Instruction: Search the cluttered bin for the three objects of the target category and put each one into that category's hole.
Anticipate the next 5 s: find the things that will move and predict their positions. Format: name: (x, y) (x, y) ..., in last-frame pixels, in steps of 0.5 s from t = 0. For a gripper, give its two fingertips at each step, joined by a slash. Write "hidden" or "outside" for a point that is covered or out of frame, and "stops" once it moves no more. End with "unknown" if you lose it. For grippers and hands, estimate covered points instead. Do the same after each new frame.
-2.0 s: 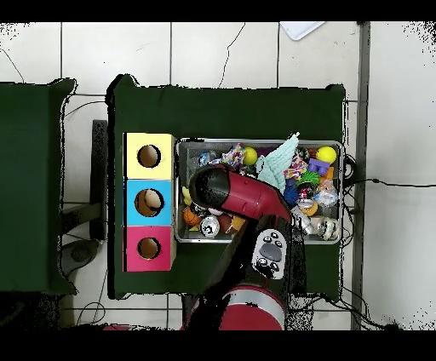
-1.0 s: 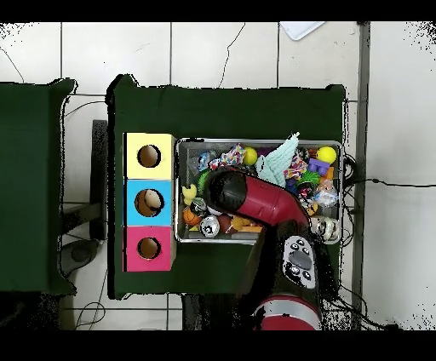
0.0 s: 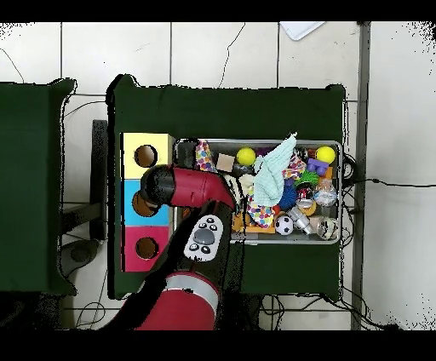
colourful polka-dot cloth: (204, 158) hidden hidden hidden hidden hidden hidden hidden (223, 167) stops
gripper: (189, 176)/(201, 175) (195, 158)/(207, 157) (194, 158)/(206, 156) (194, 157)/(205, 156) (194, 157)/(205, 156) (195, 157)/(205, 156) (194, 157)/(204, 155) (197, 149)/(206, 148) (224, 134)/(232, 135) (241, 131)/(249, 132) (213, 148)/(220, 148)

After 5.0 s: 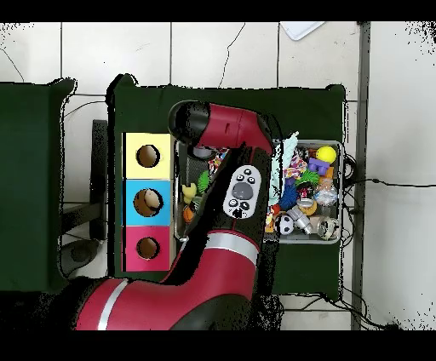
clear plastic-wrapped blue toy ball: hidden hidden hidden hidden hidden hidden (172, 184) (175, 192) (172, 198) (161, 204) (154, 205)
gripper: (213, 148)/(220, 148) (197, 153)/(203, 152) (194, 147)/(200, 147) (193, 141)/(199, 140) (185, 150)/(191, 149) (165, 173)/(169, 172) (155, 192)/(159, 192) (159, 204)/(163, 204) (157, 207)/(161, 207) (144, 214)/(148, 214) (138, 217)/(141, 216)

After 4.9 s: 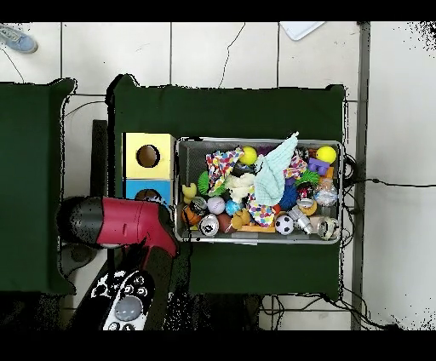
clear plastic-wrapped blue toy ball: (155, 206) (152, 203) (148, 199) (148, 198) (148, 198) (148, 198) hidden hidden hidden hidden hidden
gripper: (138, 217)/(142, 216) (138, 215)/(142, 215) (136, 214)/(150, 212) (137, 214)/(151, 212) (139, 219)/(153, 217) (135, 228)/(150, 227) (123, 227)/(139, 226) (119, 208)/(135, 206) (125, 185)/(125, 185) (122, 172)/(122, 172) (123, 170)/(123, 170)

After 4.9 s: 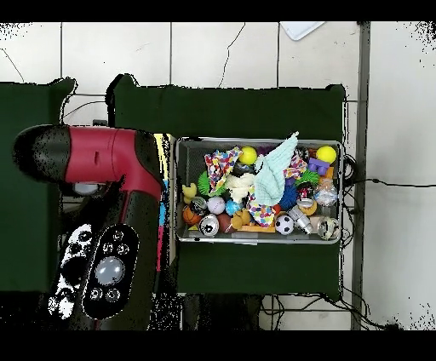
gripper: (122, 170)/(122, 170) (128, 166)/(128, 166) (132, 162)/(132, 162) (134, 163)/(134, 163) (142, 163)/(142, 163) (146, 167)/(146, 167) (147, 168)/(147, 168) (155, 178)/(155, 178) (159, 188)/(159, 188) (160, 189)/(160, 189) (161, 191)/(161, 191)

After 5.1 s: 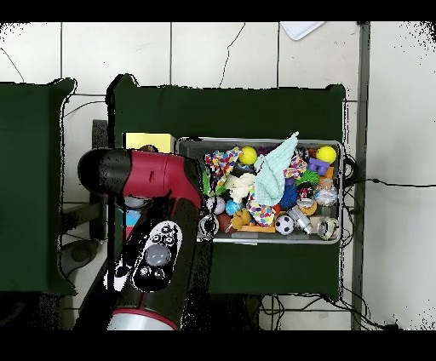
gripper: (161, 191)/(161, 191) (159, 192)/(159, 192) (158, 194)/(158, 194) (159, 194)/(159, 194) (164, 201)/(164, 201) (170, 207)/(170, 207) (173, 216)/(173, 216) (162, 209)/(162, 209) (140, 190)/(140, 190) (133, 191)/(133, 191) (132, 208)/(132, 208)

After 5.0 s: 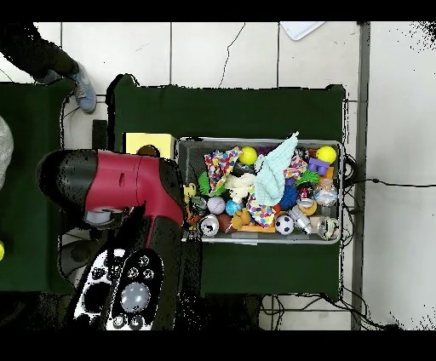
yellow plastic cup: (1, 250) (1, 232) (6, 215) (8, 187) (10, 178) (2, 184) hidden hidden hidden hidden hidden
gripper: (132, 211)/(132, 211) (143, 203)/(143, 203) (148, 197)/(148, 197) (155, 193)/(155, 193) (161, 197)/(161, 197) (151, 218)/(151, 218) (140, 221)/(140, 221) (154, 213)/(154, 213) (236, 175)/(236, 175) (290, 167)/(290, 167) (285, 164)/(286, 164)

